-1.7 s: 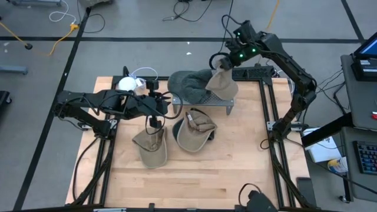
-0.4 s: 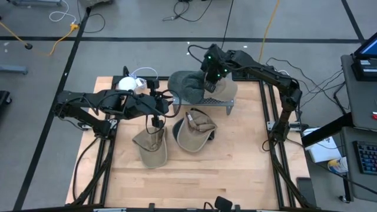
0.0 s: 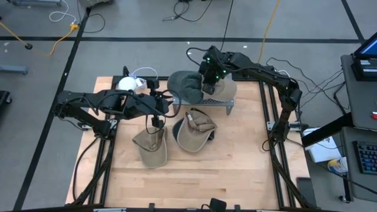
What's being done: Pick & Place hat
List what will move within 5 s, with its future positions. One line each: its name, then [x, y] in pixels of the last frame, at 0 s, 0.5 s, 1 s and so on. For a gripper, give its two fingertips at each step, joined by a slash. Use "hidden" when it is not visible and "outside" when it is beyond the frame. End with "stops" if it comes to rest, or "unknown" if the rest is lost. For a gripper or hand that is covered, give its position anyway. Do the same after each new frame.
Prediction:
robot's left gripper: [172, 97]/[173, 101] [173, 97]/[173, 100] [174, 96]/[175, 100] [175, 95]/[176, 99] [177, 102]/[178, 106] [170, 110]/[173, 111] [173, 126]/[175, 127] [175, 131]/[182, 134] [180, 133]/[183, 135] [182, 133]/[182, 133] [176, 132]/[176, 132]
robot's right gripper: [202, 82]/[203, 81] [203, 84]/[204, 79] [205, 76]/[209, 70] [207, 83]/[213, 82] [206, 87]/[212, 86] [214, 79]/[218, 76] [219, 77]/[223, 73] [222, 78]/[225, 73] [223, 79]/[225, 74] [227, 80]/[229, 74] [228, 78]/[230, 75]

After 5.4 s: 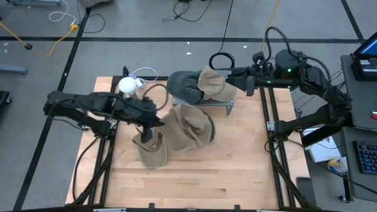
tan cap: [186, 128] [173, 116] [171, 101] [180, 90] [188, 87] [191, 88] [191, 88] [190, 87] [192, 88] [207, 86] [225, 75]
robot's left gripper: [164, 124]/[164, 124] [146, 109]/[146, 109] [145, 92]/[145, 92] [154, 81]/[154, 81] [163, 78]/[163, 78] [165, 79]/[166, 79] [165, 79]/[165, 79] [165, 79]/[165, 79] [165, 80]/[165, 81] [159, 87]/[160, 91] [157, 89]/[158, 93]
robot's right gripper: [225, 80]/[227, 77] [209, 88]/[211, 85] [207, 82]/[208, 77] [211, 75]/[212, 69] [214, 70]/[216, 64] [209, 80]/[210, 74] [211, 88]/[211, 81] [206, 89]/[207, 82] [208, 85]/[208, 85] [215, 74]/[215, 74] [230, 61]/[230, 60]

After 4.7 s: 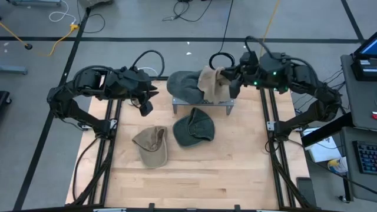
tan cap: [217, 84] [230, 68] [242, 52] [224, 53] [217, 52] [224, 64] [221, 84] [243, 65] [247, 64] [237, 65] [234, 68]
robot's left gripper: [157, 89]/[158, 92] [157, 89]/[158, 93] [157, 91]/[159, 94] [157, 95]/[159, 98] [157, 99]/[158, 103] [157, 103]/[158, 106] [157, 103]/[158, 106] [156, 104]/[157, 107] [155, 104]/[156, 107] [155, 107]/[155, 111] [152, 108]/[152, 112]
robot's right gripper: [220, 71]/[220, 71] [239, 53]/[239, 52] [253, 41]/[254, 40] [234, 38]/[235, 38] [214, 36]/[214, 36] [223, 48]/[223, 48] [236, 71]/[237, 72] [243, 54]/[244, 54] [251, 54]/[251, 54] [225, 60]/[225, 60] [244, 56]/[245, 56]

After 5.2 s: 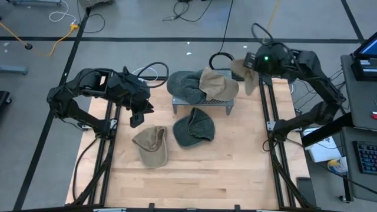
tan cap: [246, 73] [221, 81] [219, 81] [217, 80] stops
robot's right gripper: [253, 64]/[253, 64] [231, 67]/[231, 68] [211, 72]/[212, 72] [208, 74]/[208, 74] [204, 80]/[204, 80] [202, 80]/[206, 80] [199, 73]/[209, 74] [192, 89]/[200, 85] [189, 123]/[192, 115] [189, 141]/[189, 131] [199, 150]/[196, 141]

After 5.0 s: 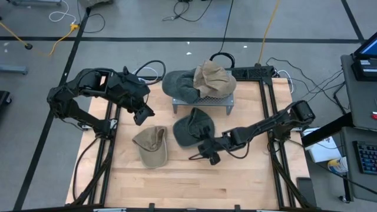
dark green cap: [194, 128] [194, 128] [195, 131] [200, 135] [220, 149] [219, 137] [211, 121] [208, 114] [207, 113] [207, 110] [215, 110]
robot's left gripper: [152, 112]/[154, 115] [152, 112]/[154, 115] [152, 113]/[154, 115] [151, 113]/[152, 116] [156, 117]/[155, 120] [167, 115]/[166, 119] [169, 101]/[169, 105] [170, 105]/[169, 109] [171, 101]/[167, 114] [174, 76]/[172, 86] [181, 78]/[178, 85]
robot's right gripper: [199, 150]/[196, 141] [195, 148]/[193, 141] [195, 142]/[193, 137] [196, 144]/[196, 144] [226, 145]/[226, 145] [231, 132]/[231, 132] [217, 99]/[216, 100] [217, 96]/[216, 96] [216, 94]/[215, 94] [217, 90]/[216, 90] [231, 90]/[231, 91]

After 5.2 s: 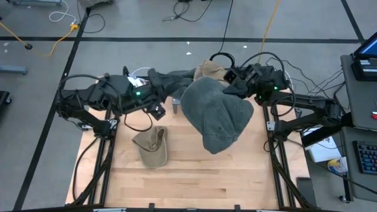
dark green cap: [216, 114] [216, 111] [216, 107] [216, 102] [208, 83] [202, 68] [201, 65] [202, 65] [204, 69] [213, 72] [218, 71]
robot's left gripper: [182, 78]/[181, 85] [186, 95]/[184, 102] [195, 101]/[192, 107] [192, 95]/[192, 96] [179, 74]/[179, 74] [176, 60]/[176, 60] [173, 51]/[173, 51] [176, 55]/[176, 55] [180, 62]/[180, 62] [179, 69]/[180, 70] [183, 92]/[185, 95]
robot's right gripper: [225, 92]/[225, 92] [223, 88]/[222, 88] [223, 88]/[223, 88] [222, 86]/[221, 88] [235, 77]/[228, 83] [230, 65]/[223, 71] [229, 68]/[223, 73] [228, 73]/[221, 79] [222, 77]/[217, 81] [232, 73]/[232, 73] [249, 57]/[249, 57]

